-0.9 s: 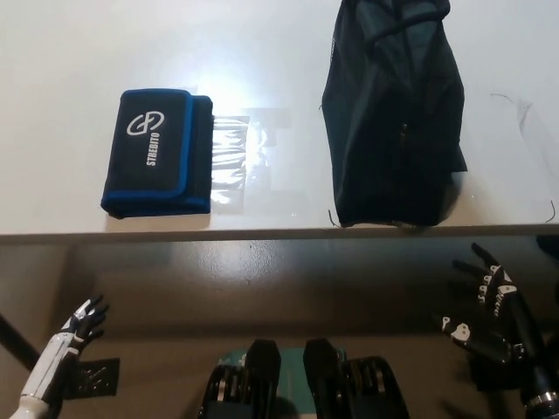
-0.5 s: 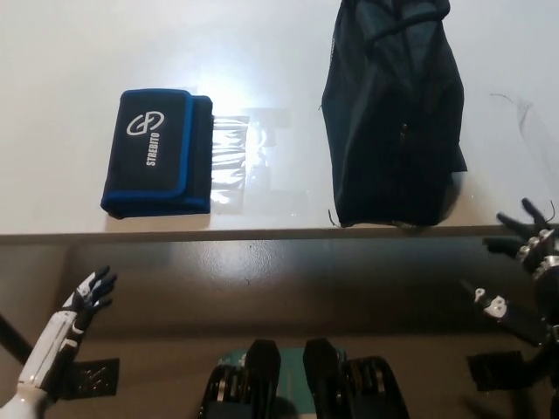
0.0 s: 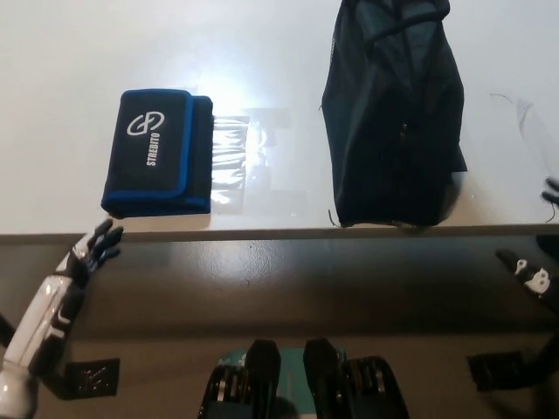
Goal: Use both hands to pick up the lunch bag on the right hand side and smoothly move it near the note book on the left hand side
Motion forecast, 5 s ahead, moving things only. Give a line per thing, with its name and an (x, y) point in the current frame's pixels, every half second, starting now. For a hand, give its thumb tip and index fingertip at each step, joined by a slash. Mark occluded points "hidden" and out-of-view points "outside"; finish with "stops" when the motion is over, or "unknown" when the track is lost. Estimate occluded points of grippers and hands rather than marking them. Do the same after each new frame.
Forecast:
black lunch bag: (395, 110) (395, 110) (395, 110) (395, 110) (394, 110) (385, 109) (348, 108) (313, 107) (275, 108) (249, 108) (251, 110)
left robot hand: (119, 230)/(111, 222) (142, 101)/(139, 85) (190, 38)/(205, 10) (245, 31)/(264, 15) (280, 30)/(290, 37) (312, 46)/(315, 67) (307, 52)/(314, 69) (261, 46)/(272, 59) (187, 38)/(203, 38) (138, 32)/(158, 23) (131, 38)/(151, 30)
right robot hand: (499, 253)/(557, 161) (544, 148)/(557, 70) (537, 73)/(557, 17) (512, 17)/(548, 0) (470, 30)/(497, 13) (448, 38)/(467, 28) (399, 50)/(414, 39) (366, 61)/(379, 40) (321, 61)/(336, 41) (292, 61)/(310, 39) (300, 56)/(331, 31)

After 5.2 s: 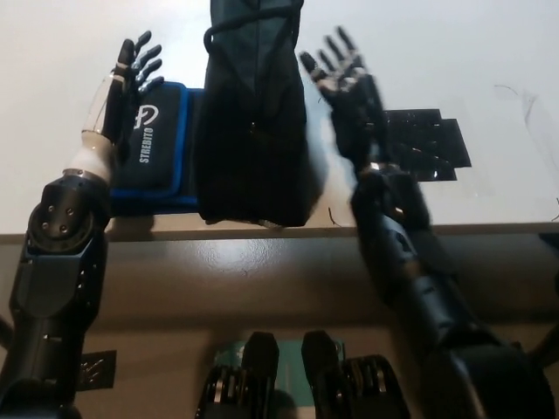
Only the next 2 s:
left robot hand: (128, 41)/(148, 33) (116, 109)/(136, 101) (81, 197)/(102, 175) (59, 278)/(89, 251) (79, 265)/(109, 240)
right robot hand: (303, 54)/(340, 28) (421, 112)/(459, 77) (493, 216)/(544, 164) (424, 308)/(469, 234) (413, 292)/(455, 220)

